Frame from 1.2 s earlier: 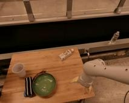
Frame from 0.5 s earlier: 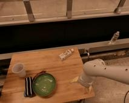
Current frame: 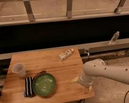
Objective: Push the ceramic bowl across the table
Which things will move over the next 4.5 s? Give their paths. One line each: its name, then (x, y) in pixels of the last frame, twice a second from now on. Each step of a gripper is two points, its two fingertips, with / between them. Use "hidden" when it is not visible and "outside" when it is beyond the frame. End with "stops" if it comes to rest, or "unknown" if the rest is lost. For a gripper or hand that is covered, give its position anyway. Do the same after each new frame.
green ceramic bowl: (44, 85) (44, 85) (44, 85) (44, 85) (44, 85) (44, 85) (44, 85) (39, 82) (34, 80) (34, 80)
black striped cloth: (29, 87) (29, 87) (29, 87) (29, 87) (29, 87) (29, 87) (29, 87) (24, 87) (20, 88) (20, 88)
dark red grapes: (40, 75) (40, 75) (40, 75) (40, 75) (40, 75) (40, 75) (40, 75) (38, 72) (37, 69) (37, 69)
robot's right gripper: (73, 84)/(88, 92) (73, 84)/(88, 92) (72, 84)/(87, 91) (64, 85)/(79, 89) (60, 86)/(75, 89) (59, 88)/(74, 90) (59, 90)/(73, 92) (51, 88)/(66, 90) (39, 88)/(54, 88) (41, 86)/(56, 87)

